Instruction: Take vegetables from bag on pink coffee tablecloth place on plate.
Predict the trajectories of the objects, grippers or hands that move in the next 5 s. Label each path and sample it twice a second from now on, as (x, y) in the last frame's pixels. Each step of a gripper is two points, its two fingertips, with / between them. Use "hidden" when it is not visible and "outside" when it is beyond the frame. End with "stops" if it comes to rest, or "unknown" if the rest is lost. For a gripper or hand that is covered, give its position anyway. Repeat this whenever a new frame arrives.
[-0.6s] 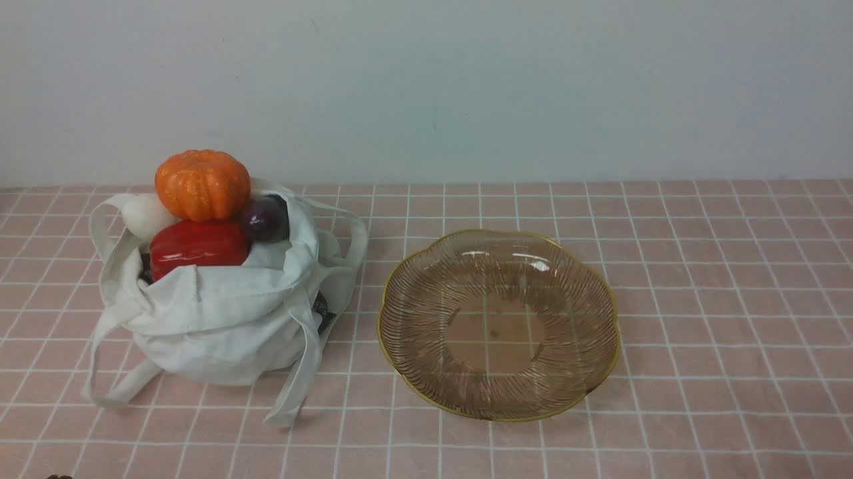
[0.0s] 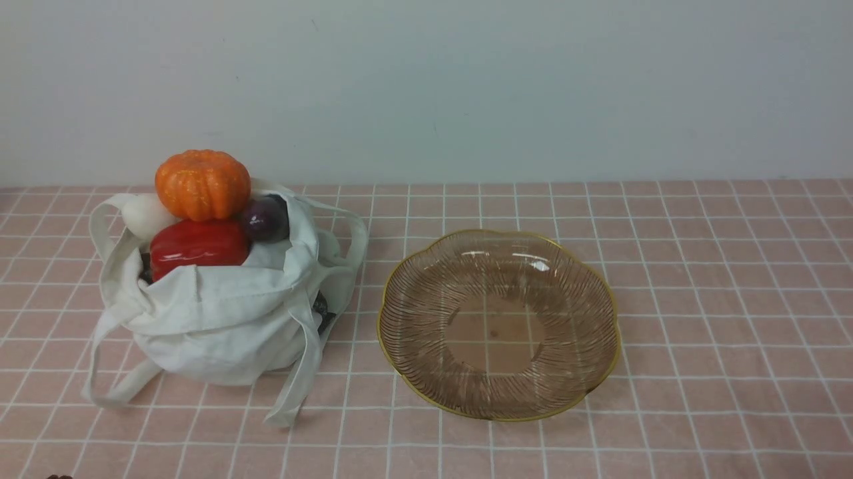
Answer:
orange pumpkin: (203, 185) (203, 185) (203, 185) (203, 185) (203, 185) (205, 187) (216, 192) (217, 174) (317, 166) (451, 273) (456, 331)
robot's left gripper: outside (68, 462)/(68, 462) outside (131, 241)/(131, 241) (110, 126)/(112, 126) (136, 158)/(199, 149) (182, 173)/(227, 163) (184, 175)/(220, 168) (266, 83)/(300, 78) (475, 264)/(506, 276) (459, 276)/(512, 299)

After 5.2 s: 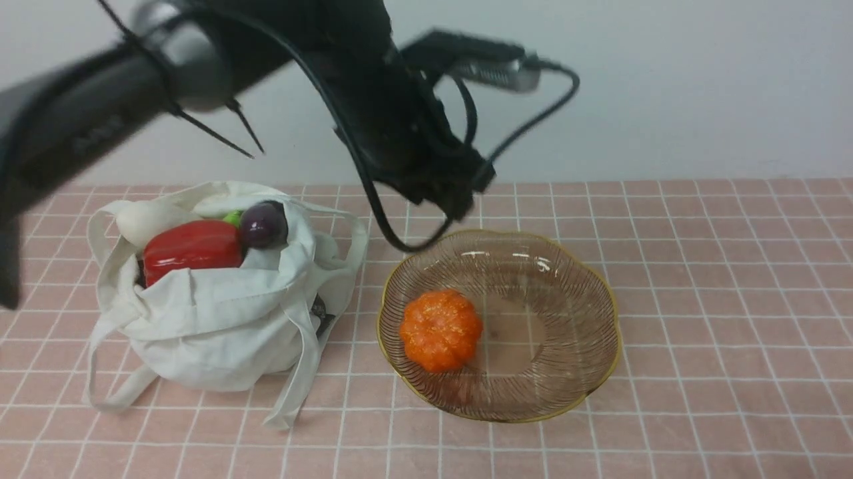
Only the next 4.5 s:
robot's left gripper: (432, 199)/(466, 213) outside (40, 203)/(40, 203) (10, 288)/(10, 288) (25, 395)/(26, 395) outside stops

